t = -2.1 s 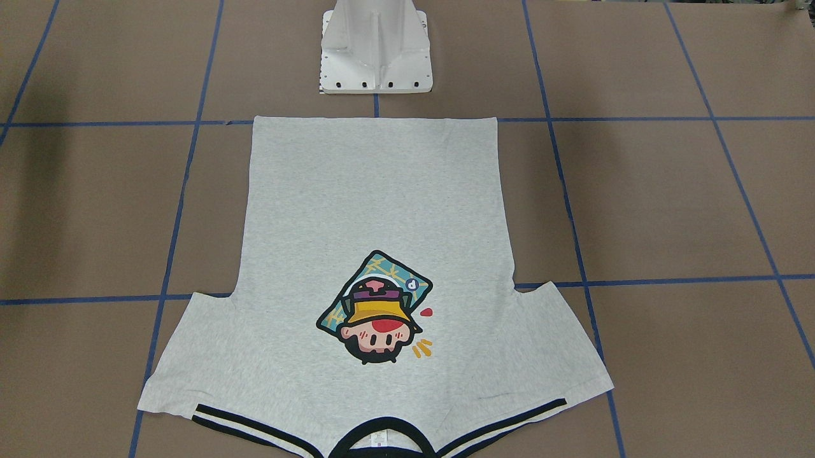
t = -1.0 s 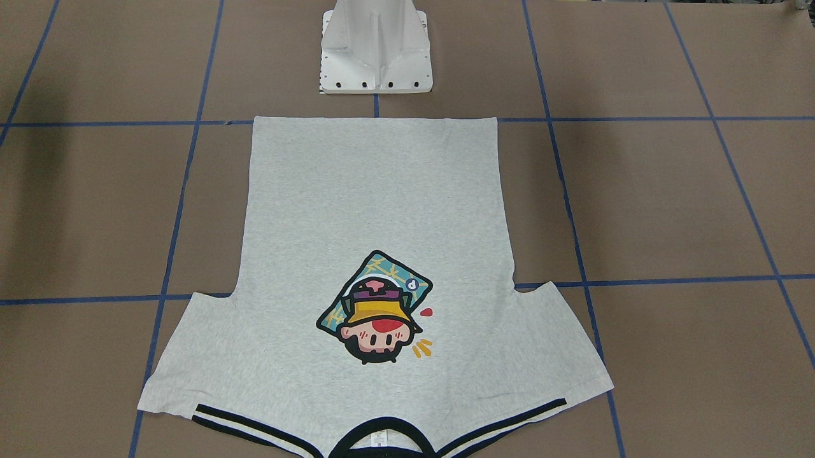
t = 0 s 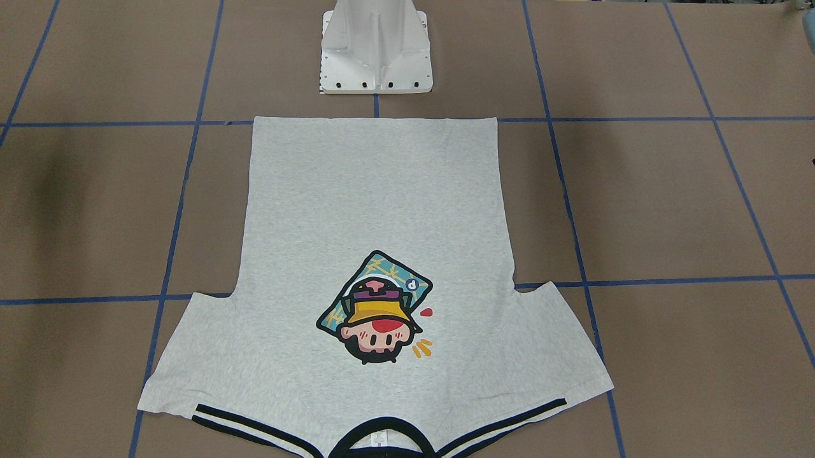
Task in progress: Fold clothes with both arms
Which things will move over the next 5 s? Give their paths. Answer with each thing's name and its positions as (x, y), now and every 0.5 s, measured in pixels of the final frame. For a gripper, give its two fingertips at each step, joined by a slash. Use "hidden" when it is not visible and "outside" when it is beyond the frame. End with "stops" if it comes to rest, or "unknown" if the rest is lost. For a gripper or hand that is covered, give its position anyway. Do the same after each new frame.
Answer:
robot's right gripper: outside (35, 326)/outside (116, 365)/(64, 373) (157, 394)/(116, 392) (159, 418)/(123, 410) (160, 419)/(129, 410) (161, 415)/(133, 407) (155, 413)/(137, 408) (149, 411)/(149, 410) (180, 387)/(180, 387) (264, 378)/(263, 377)

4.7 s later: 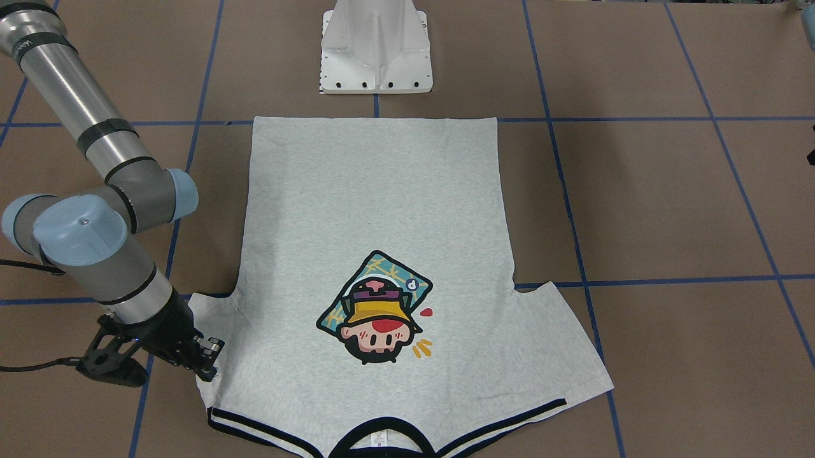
robot's left gripper: outside/(810, 163) outside/(807, 161) outside/(806, 160) outside/(800, 172) (782, 242)/(732, 230) (687, 301)/(644, 298) (649, 346)/(610, 348) (624, 372)/(588, 377) (613, 380)/(587, 386) (613, 381)/(592, 386) (603, 385)/(602, 385)
robot's right gripper: (211, 378)/(210, 377) (290, 387)/(289, 387) (300, 401)/(298, 401) (323, 393)/(283, 385) (296, 335)/(249, 331) (231, 289)/(187, 288) (163, 280)/(120, 280) (152, 286)/(108, 285) stops

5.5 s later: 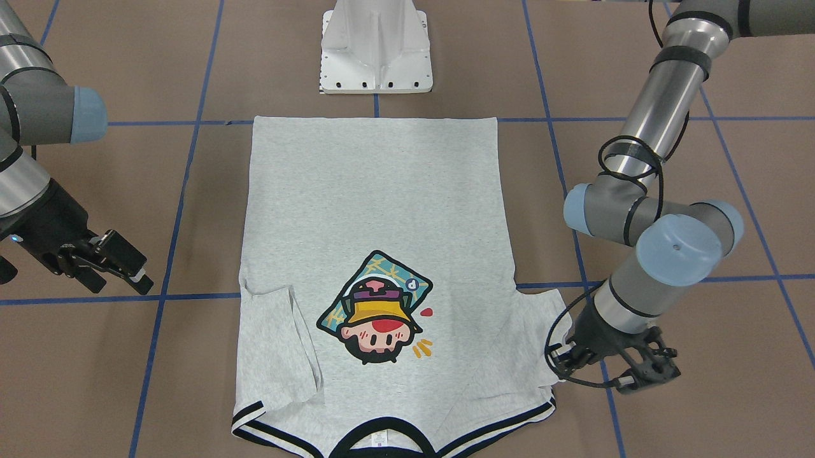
robot's left gripper: (561, 375)/(560, 375) (496, 371)/(496, 371) (493, 395)/(492, 395) (493, 395)/(478, 399) (490, 330)/(463, 333) (503, 248)/(475, 246) (511, 234)/(483, 232) stops
robot's right gripper: (148, 291)/(104, 289) (144, 291)/(100, 289) (143, 289)/(100, 287) (145, 285)/(102, 283) (175, 235)/(139, 230) (223, 187)/(191, 176) (269, 137)/(241, 120) (279, 128)/(254, 111) (278, 127)/(254, 111) (272, 127)/(250, 112) (266, 126)/(253, 117)

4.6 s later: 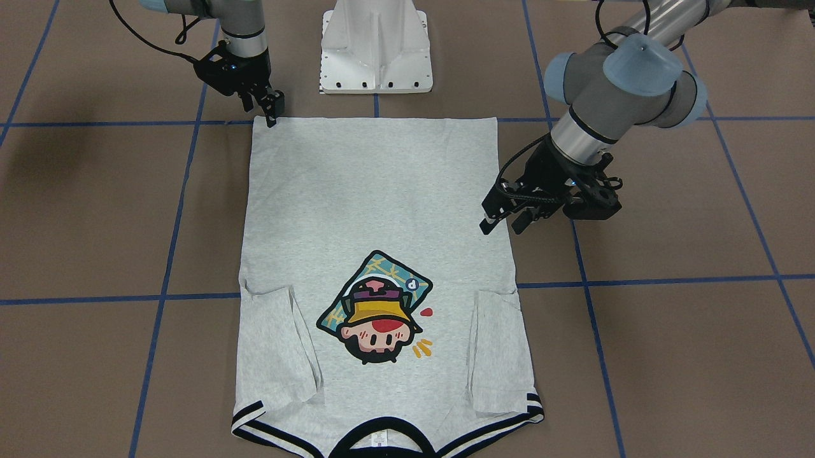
robot's left gripper: (513, 232)/(484, 232) (514, 233)/(485, 233) (514, 232)/(485, 232) (490, 211)/(463, 213) (496, 149)/(471, 152) (499, 127)/(477, 134) (499, 123)/(478, 131) (500, 125)/(481, 133) (498, 123)/(481, 130) (491, 124)/(486, 126) (483, 115)/(483, 115)
robot's right gripper: (271, 127)/(250, 112) (266, 126)/(253, 118) (261, 124)/(257, 121) (262, 119)/(262, 119) (261, 119)/(260, 119) (264, 117)/(264, 116) (266, 116)/(265, 115) stops

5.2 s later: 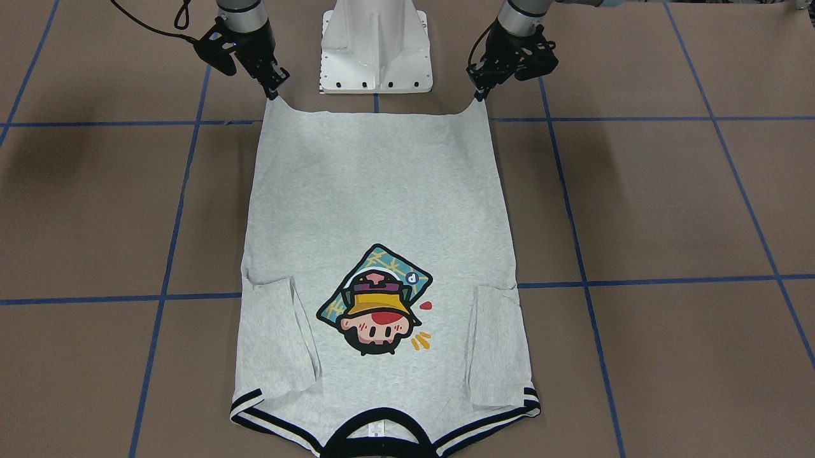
grey printed T-shirt: (381, 284) (381, 256) (381, 253) (381, 252) (381, 268) (381, 291) (382, 300) (383, 304) stops
robot's left gripper: (477, 101)/(476, 101) (466, 64)/(465, 64) (465, 44)/(464, 44) (484, 89)/(483, 89) (511, 174)/(510, 175) (516, 239)/(515, 239) (529, 286)/(528, 286) (532, 316)/(531, 316) (540, 326)/(539, 327) (549, 331)/(546, 332) (573, 336)/(557, 342)
robot's right gripper: (274, 98)/(273, 98) (272, 70)/(272, 70) (262, 59)/(261, 59) (255, 90)/(254, 90) (244, 164)/(243, 163) (226, 234)/(226, 233) (221, 299)/(221, 298) (226, 337)/(226, 337) (229, 348)/(228, 347) (234, 351)/(232, 349) (254, 345)/(232, 328)

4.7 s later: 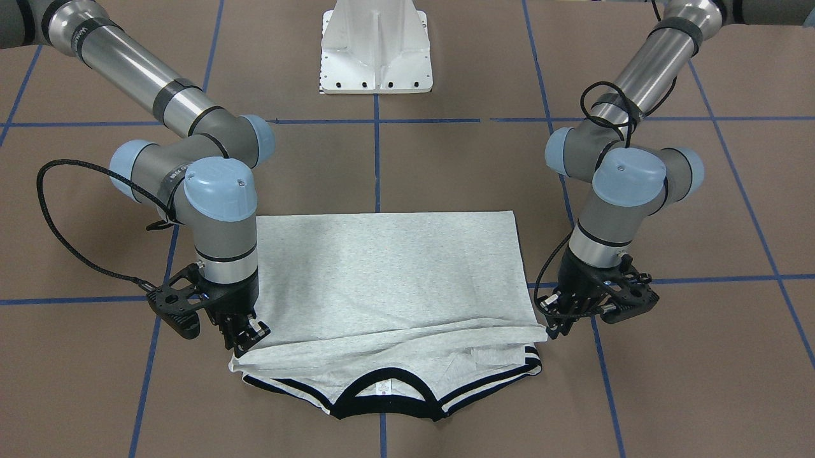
grey printed T-shirt: (386, 309) (386, 309) (386, 309) (386, 309) (386, 309) (384, 307) (383, 305) (379, 297) (349, 239) (324, 189) (318, 171)
robot's left gripper: (560, 333)/(551, 336) (576, 338)/(559, 344) (569, 331)/(552, 337) (565, 327)/(548, 333) (566, 326)/(549, 332) (572, 323)/(555, 329) (574, 323)/(557, 328) (569, 319)/(552, 324) (551, 279)/(534, 282) (511, 222)/(489, 222) (504, 171)/(471, 173)
robot's right gripper: (240, 353)/(234, 348) (260, 318)/(229, 297) (265, 262)/(234, 241) (264, 238)/(235, 218) (264, 227)/(247, 215) (261, 219)/(261, 219) (265, 215)/(265, 215) (253, 190)/(253, 190) (256, 120)/(256, 120) (263, 46)/(263, 46) (260, 24)/(259, 24)

